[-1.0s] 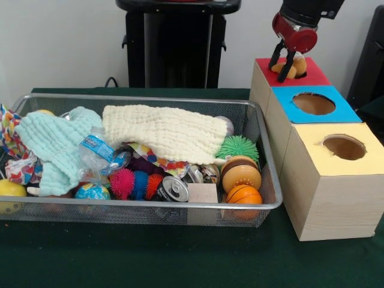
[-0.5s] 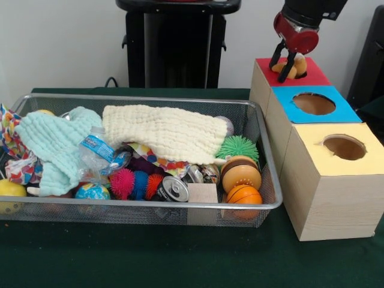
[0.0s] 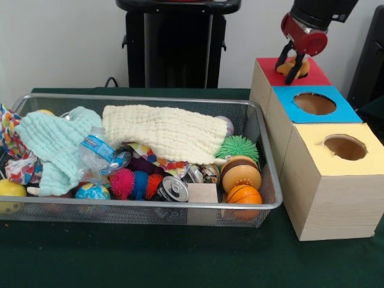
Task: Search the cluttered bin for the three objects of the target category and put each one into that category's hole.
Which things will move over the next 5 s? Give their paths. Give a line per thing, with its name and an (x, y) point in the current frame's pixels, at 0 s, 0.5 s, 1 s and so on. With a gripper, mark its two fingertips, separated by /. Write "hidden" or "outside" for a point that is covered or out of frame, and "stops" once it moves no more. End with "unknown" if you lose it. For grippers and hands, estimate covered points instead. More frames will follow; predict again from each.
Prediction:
gripper: (287, 79)/(279, 69) (296, 81)/(288, 71) (296, 82)/(289, 71) (294, 83)/(288, 73) (293, 84)/(288, 74) (292, 85)/(284, 77) (292, 84)/(283, 78) (284, 65)/(277, 56) (271, 35)/(265, 25) (272, 43)/(266, 34) (292, 62)/(284, 53)

